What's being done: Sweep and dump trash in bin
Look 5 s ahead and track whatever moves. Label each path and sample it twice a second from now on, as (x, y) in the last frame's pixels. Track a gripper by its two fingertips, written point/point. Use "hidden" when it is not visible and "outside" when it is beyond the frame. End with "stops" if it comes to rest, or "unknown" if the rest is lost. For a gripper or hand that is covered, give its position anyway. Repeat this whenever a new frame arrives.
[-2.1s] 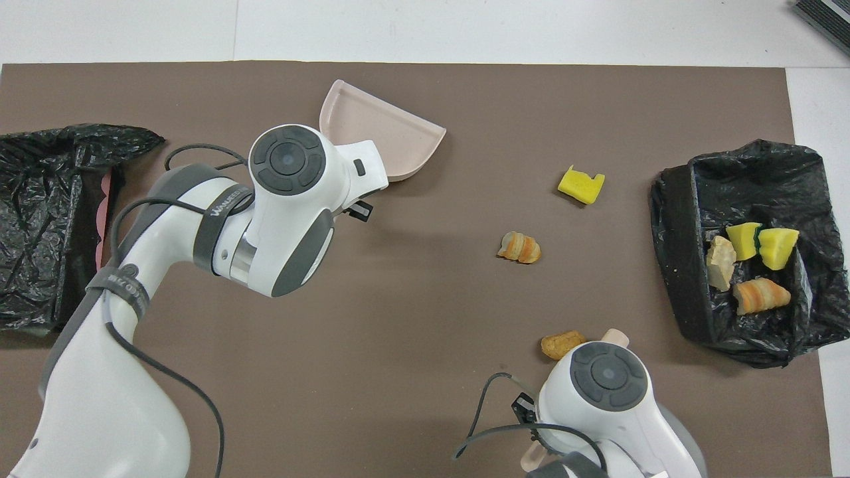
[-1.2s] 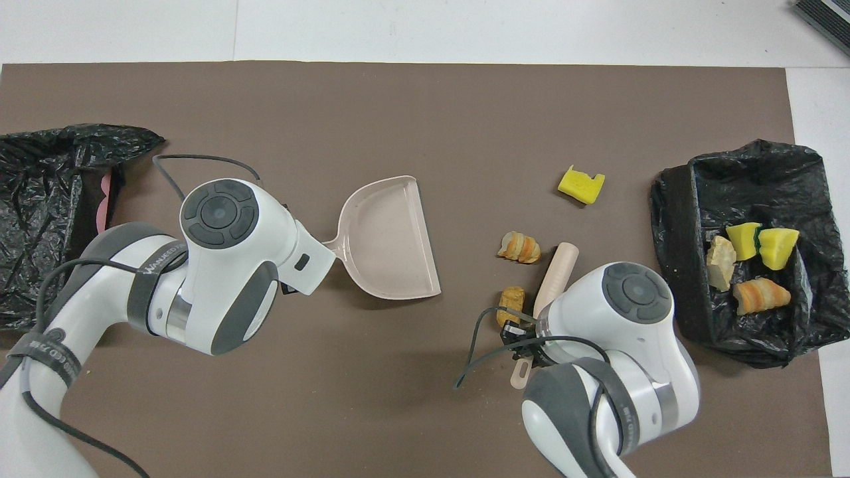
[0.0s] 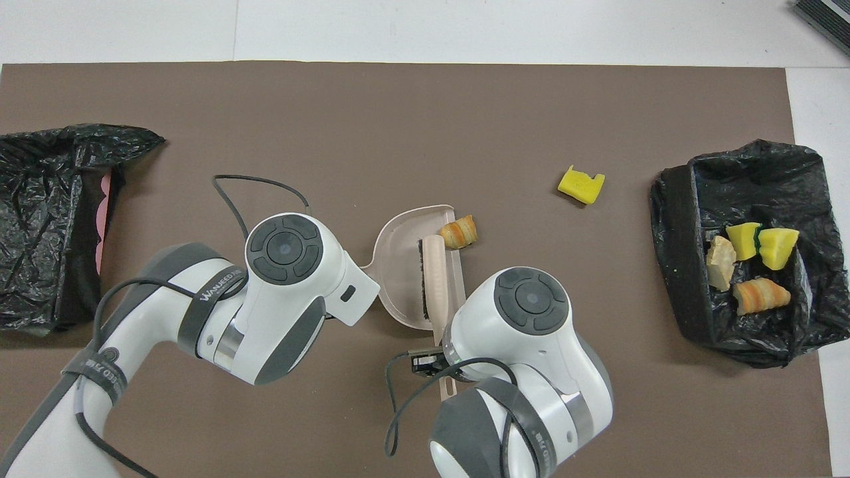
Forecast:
beige dustpan: (412, 268) (405, 267) (398, 271) (416, 303) (413, 297) (407, 277) (413, 258) (411, 248) (407, 246) (407, 241) (392, 230)
beige hand brush: (440, 313) (498, 317) (541, 349) (503, 361) (464, 332) (500, 282) (591, 219) (624, 200) (561, 228) (495, 258) (488, 260)
striped croissant piece: (457, 232) (457, 232) (457, 235) (478, 254) (469, 249) (467, 238) (471, 226) (474, 222) (465, 226) (434, 237) (408, 234)
brown nugget: hidden (495, 325) (495, 324) (483, 320) (428, 300) (406, 280) (414, 260) (412, 251) (407, 249) (404, 244) (376, 235)
yellow sponge piece: (580, 185) (580, 185) (580, 185) (580, 185) (580, 185) (580, 185) (580, 185) (569, 190) (515, 222) (436, 268) (400, 264)
robot's left gripper: (331, 285)/(329, 268) (324, 282)/(322, 265) (315, 286)/(314, 269) (332, 310)/(332, 293) (327, 308)/(326, 291) (321, 304)/(318, 287) (342, 294)/(335, 278) (330, 281)/(323, 265) (328, 282)/(322, 266) (338, 278)/(332, 262) (323, 263)/(319, 246)
robot's right gripper: (452, 370)/(437, 371) (505, 378)/(490, 377) (534, 405)/(518, 399) (495, 413)/(481, 408) (458, 395)/(443, 395) (506, 333)/(491, 335) (620, 260)/(605, 262) (653, 240)/(640, 244) (583, 266)/(571, 271) (504, 309)/(491, 315) (504, 311)/(490, 316)

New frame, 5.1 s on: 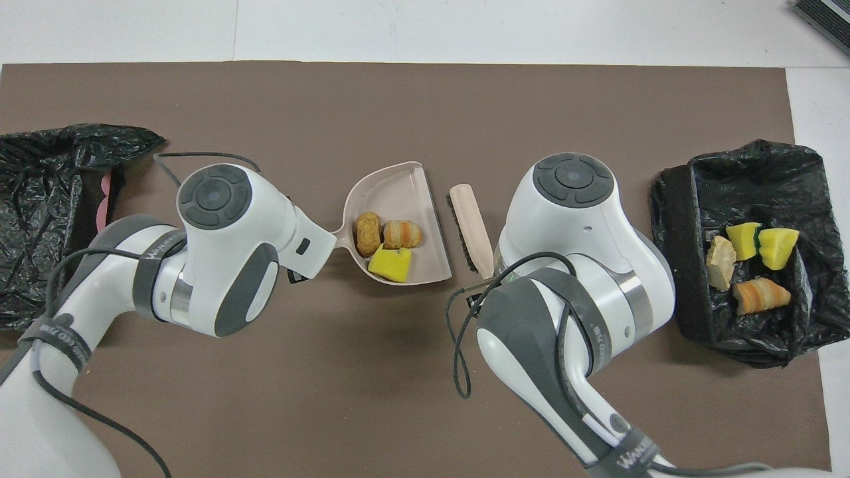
beige dustpan: (388, 227) (316, 204) (226, 202) (85, 218) (0, 242) (0, 250) (0, 245) hidden hidden hidden hidden
beige hand brush: (486, 260) (445, 303) (436, 380) (426, 412) (425, 414) (418, 413) stops
striped croissant piece: (401, 234) (335, 214) (247, 211) (113, 227) (16, 250) (0, 254) (16, 253) stops
brown nugget: (368, 232) (300, 207) (211, 202) (73, 219) hidden hidden hidden (0, 235) (7, 222) (9, 215) (9, 214)
yellow sponge piece: (389, 263) (315, 242) (220, 240) (80, 260) (0, 281) hidden hidden hidden hidden hidden hidden
robot's left gripper: (305, 253)/(301, 237) (225, 221)/(223, 204) (121, 212)/(121, 193) outside outside outside outside outside outside outside outside
robot's right gripper: (510, 313)/(496, 318) (459, 361)/(443, 362) (446, 445)/(430, 446) (439, 476)/(424, 477) (436, 477)/(421, 477) (439, 476)/(413, 477) (444, 428)/(390, 424) (518, 320)/(463, 307) (621, 267)/(555, 259) (665, 241)/(590, 233) (752, 224)/(669, 212)

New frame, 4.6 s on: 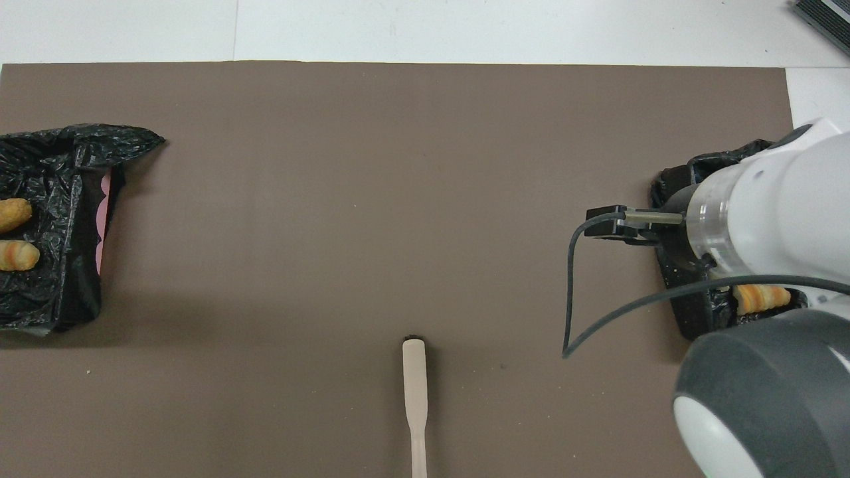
beige dustpan: hidden hidden (20, 205) (161, 206) (284, 203) (359, 189) (388, 182) (404, 187) stops
robot's left gripper: outside outside outside (73, 246)/(63, 226) (218, 271)/(201, 259) (349, 265)/(330, 261) (391, 243)/(374, 243) (427, 262)/(410, 265) (400, 232)/(351, 246) (303, 196)/(253, 210) (204, 190)/(149, 194)
robot's right gripper: (676, 238)/(600, 229) (776, 220)/(690, 209) (809, 230)/(722, 217) (830, 244)/(744, 227) (834, 259)/(747, 242) outside/(764, 241) outside/(771, 241) stops

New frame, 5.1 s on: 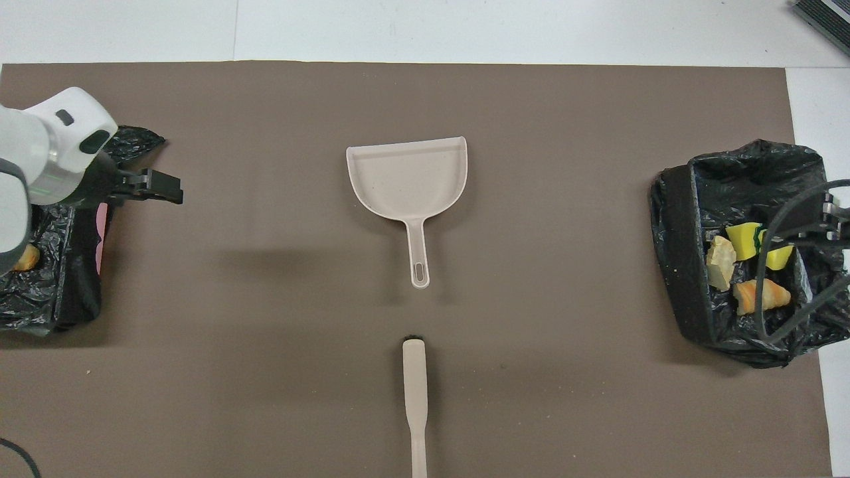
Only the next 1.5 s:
robot's left gripper: (171, 195)/(114, 198) (69, 212)/(10, 216) (55, 208)/outside (50, 221)/outside
robot's right gripper: outside/(770, 242) outside/(770, 242) outside/(765, 235) (846, 244)/(762, 225)

